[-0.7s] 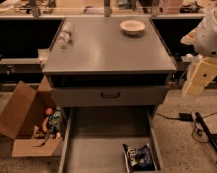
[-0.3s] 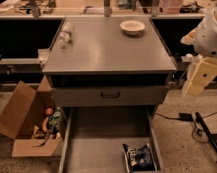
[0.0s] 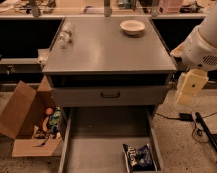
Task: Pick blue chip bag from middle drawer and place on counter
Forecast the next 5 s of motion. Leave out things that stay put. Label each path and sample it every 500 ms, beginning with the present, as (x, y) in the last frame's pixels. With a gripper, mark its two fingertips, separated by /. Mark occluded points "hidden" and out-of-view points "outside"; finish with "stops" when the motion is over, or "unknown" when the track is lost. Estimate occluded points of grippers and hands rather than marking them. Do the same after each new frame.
blue chip bag: (139, 158) (139, 158) (139, 158) (139, 158) (139, 158) (139, 158) (139, 158) (139, 158) (139, 158) (138, 158) (138, 151)
robot gripper with yellow fingers: (180, 105)/(171, 54) (161, 135)/(152, 83) (152, 151)/(144, 101) (148, 161)/(143, 113) (144, 171)/(142, 125) (141, 170)/(138, 128) (138, 168)/(134, 131) (136, 166)/(133, 133) (135, 164)/(133, 141) (133, 160)/(133, 149) (134, 154)/(134, 143)

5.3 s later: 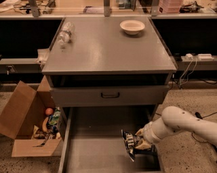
blue chip bag: (138, 144) (138, 140) (137, 136) (135, 130) (132, 119) (130, 115) (121, 99) (111, 75) (102, 60) (97, 45) (88, 31)
robot gripper with yellow fingers: (135, 148)/(134, 137) (135, 144)/(134, 132) (134, 140)/(133, 127) (133, 135)/(132, 121) (130, 127)/(129, 111) (127, 122)/(126, 106) (120, 106)/(119, 90) (110, 83)/(108, 66) (100, 68)/(100, 50) (94, 52)/(96, 36) (84, 38)/(88, 23)

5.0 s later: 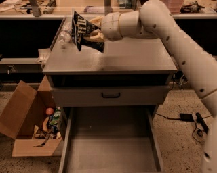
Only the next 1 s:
blue chip bag: (88, 31) (78, 27) (73, 26)
robot gripper with yellow fingers: (84, 38)/(88, 23) (74, 32)/(78, 17) (68, 30)/(73, 16)

